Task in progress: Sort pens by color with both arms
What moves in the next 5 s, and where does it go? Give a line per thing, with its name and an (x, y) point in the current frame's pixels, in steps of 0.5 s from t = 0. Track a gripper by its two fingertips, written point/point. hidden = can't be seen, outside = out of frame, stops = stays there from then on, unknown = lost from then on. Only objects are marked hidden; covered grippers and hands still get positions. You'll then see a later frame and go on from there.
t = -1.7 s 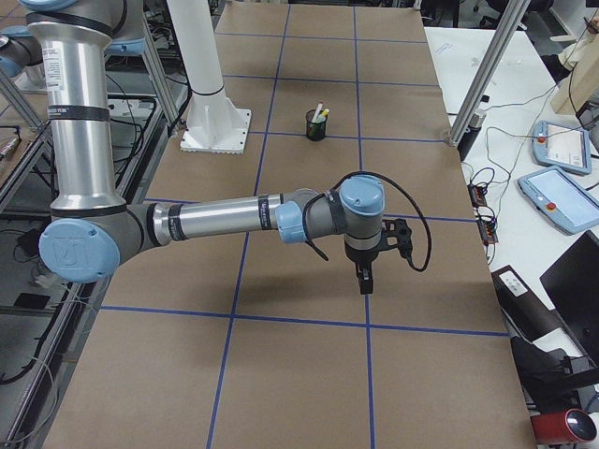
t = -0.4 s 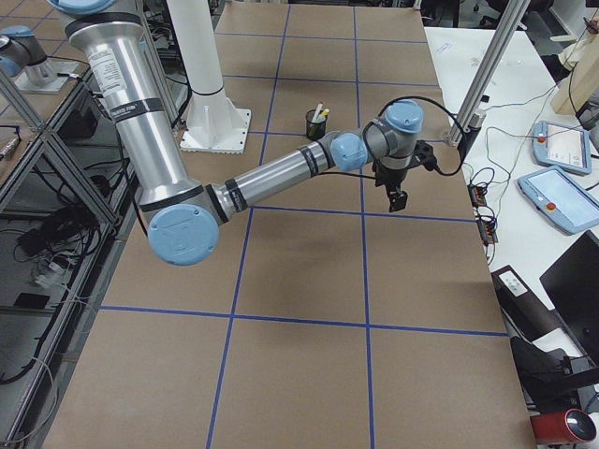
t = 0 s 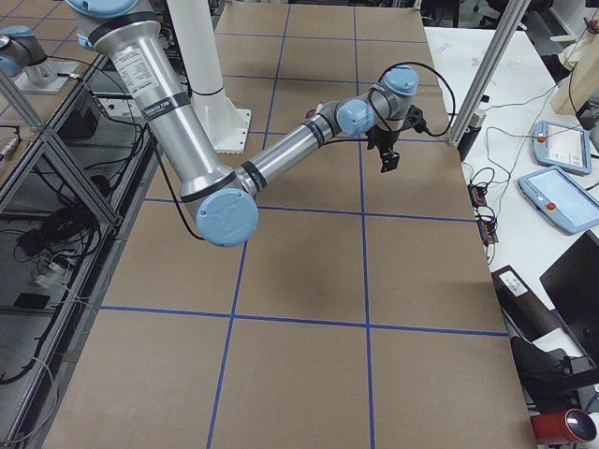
robot's right gripper: (370, 150)/(383, 171) (355, 121)/(365, 142) (353, 111)/(361, 131) (346, 100)/(354, 119) (339, 103)/(348, 120) (332, 111)/(341, 127) (325, 110)/(333, 126) (323, 114)/(329, 126) (321, 116)/(326, 127) stops

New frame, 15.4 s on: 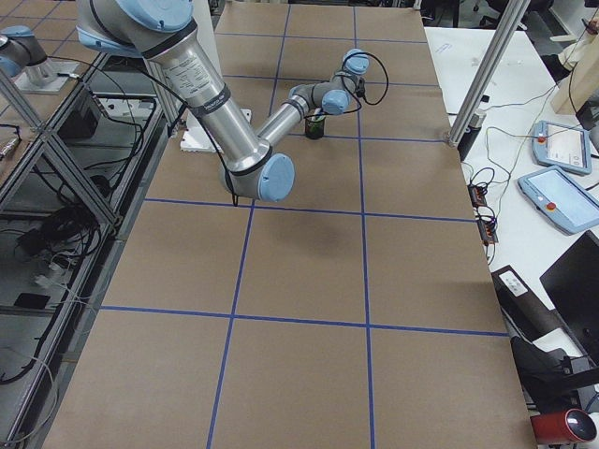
blue marker pen: hidden hidden hidden (350, 114) (367, 118) (383, 121) (378, 128) (372, 135) (367, 148) stops
robot's left gripper: outside outside outside outside (340, 14)/(342, 15) (339, 38)/(344, 39) (337, 50)/(343, 54) (339, 56)/(345, 61) (340, 58)/(347, 64) (342, 61)/(348, 67) (343, 69)/(349, 76)
robot's right gripper: (320, 107)/(322, 111) (332, 102)/(333, 106) (339, 96)/(340, 100) (350, 108)/(350, 112) (373, 112)/(373, 115) (380, 114)/(380, 118) (375, 119)/(375, 122) (368, 128)/(368, 132) (366, 131)/(366, 135) (363, 128)/(364, 141) (368, 134)/(372, 152)

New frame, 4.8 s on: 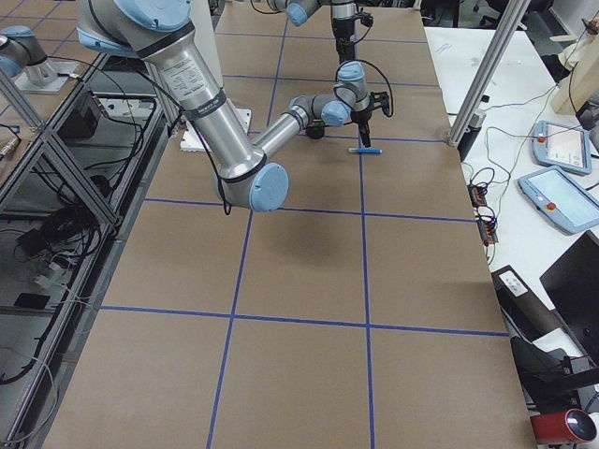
robot's left gripper: (342, 65)/(349, 71) (339, 76)/(344, 84) (333, 89)/(336, 97) (333, 95)/(334, 104) (328, 100)/(328, 109) (320, 105)/(320, 113) stops
robot's right gripper: (365, 130)/(368, 147) (371, 137)/(376, 156) (378, 135)/(383, 155) stops

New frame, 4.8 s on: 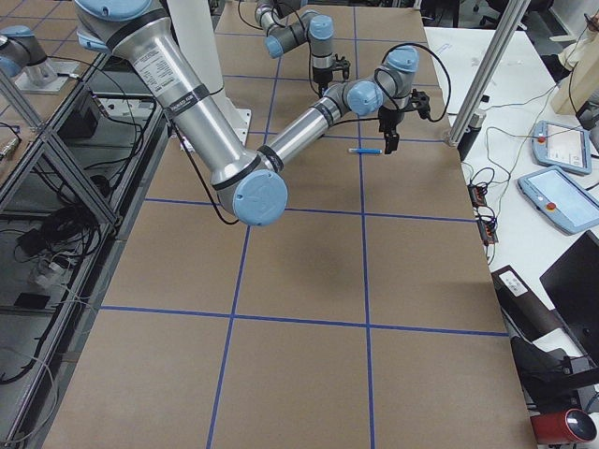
robot's left gripper: (323, 105)/(323, 111) (323, 106)/(323, 111) (324, 106)/(323, 111) (324, 107)/(324, 111) (325, 108)/(325, 111) (324, 108)/(324, 110) (321, 99)/(321, 101) (328, 82)/(328, 84) (354, 76)/(354, 77) (386, 90)/(387, 92) (402, 101)/(403, 102)

